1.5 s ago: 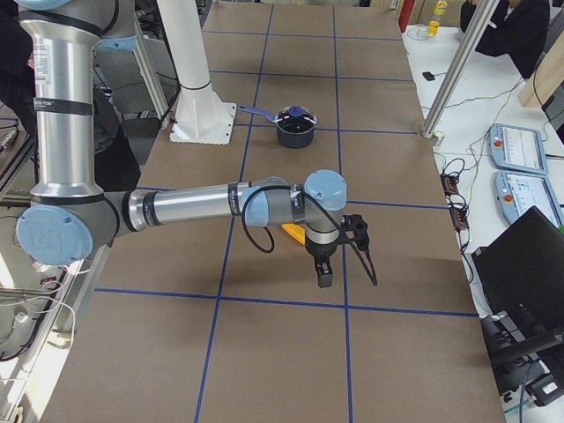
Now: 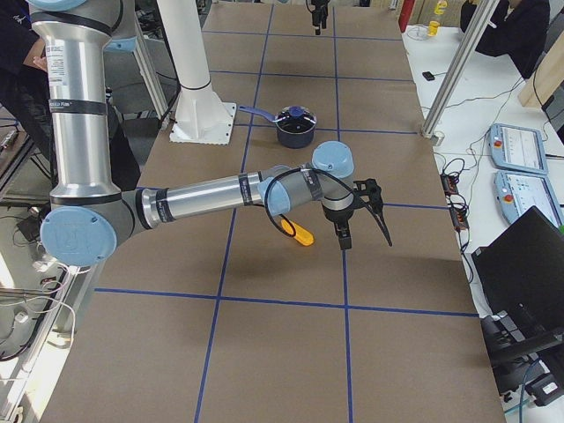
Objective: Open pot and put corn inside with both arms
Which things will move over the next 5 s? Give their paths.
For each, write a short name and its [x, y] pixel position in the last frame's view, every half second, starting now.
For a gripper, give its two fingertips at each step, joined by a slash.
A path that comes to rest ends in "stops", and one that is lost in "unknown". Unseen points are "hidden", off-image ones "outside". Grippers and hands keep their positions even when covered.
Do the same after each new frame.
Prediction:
glass lid with blue knob: [296, 118] [296, 118] [296, 118] [296, 118] [296, 118] [296, 118] [296, 118] [296, 117] [298, 105] [305, 81] [307, 67]
robot's left gripper: [323, 28]/[317, 34] [310, 62]/[305, 72] [304, 90]/[300, 101] [302, 103]/[297, 115] [302, 106]/[296, 117] [301, 106]/[295, 118] [299, 108]/[293, 119] [300, 110]/[295, 118] [298, 104]/[293, 111] [307, 77]/[300, 83] [315, 54]/[307, 59]

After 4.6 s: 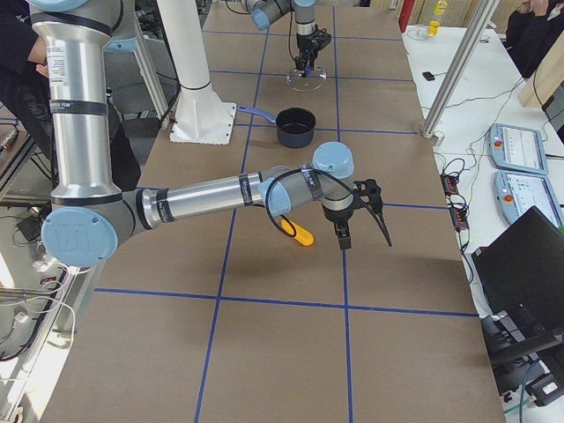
glass lid with blue knob: [306, 78] [307, 65] [309, 52] [309, 51] [308, 56] stops
yellow corn cob: [297, 232] [297, 232] [297, 232] [297, 232] [297, 232] [297, 232] [297, 232] [297, 232] [297, 232] [298, 231] [301, 218]
robot's left gripper: [309, 72]/[302, 79] [314, 53]/[306, 58] [313, 41]/[305, 46] [313, 47]/[304, 50] [313, 48]/[304, 51] [324, 26]/[314, 32] outside outside stops
robot's right gripper: [337, 219]/[344, 246] [338, 218]/[345, 245] [341, 214]/[348, 241] [342, 214]/[349, 240] [341, 214]/[349, 240] [341, 213]/[349, 239] [336, 196]/[340, 222] [316, 191]/[315, 213] [310, 216]/[306, 236] [312, 226]/[307, 244] [311, 225]/[309, 235]

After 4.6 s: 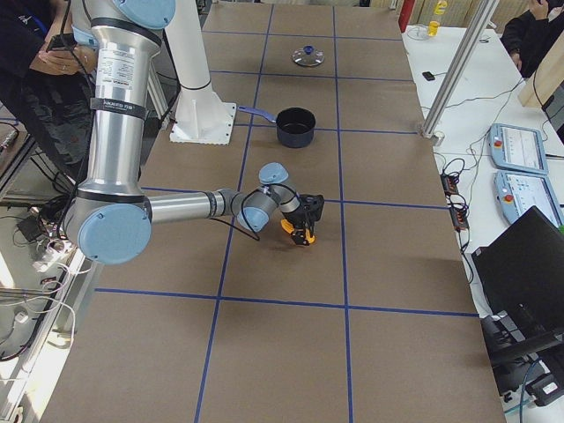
yellow corn cob: [298, 231] [302, 215] [301, 188] [299, 156] [296, 123] [296, 128] stops
robot's right gripper: [311, 227]/[307, 245] [312, 220]/[311, 230] [332, 159]/[331, 169] [325, 110]/[324, 120] [314, 101]/[313, 118] [319, 101]/[317, 120] [351, 131]/[353, 150] [367, 183]/[375, 205] [333, 247]/[339, 276] [305, 271]/[306, 301] [300, 275]/[301, 306]

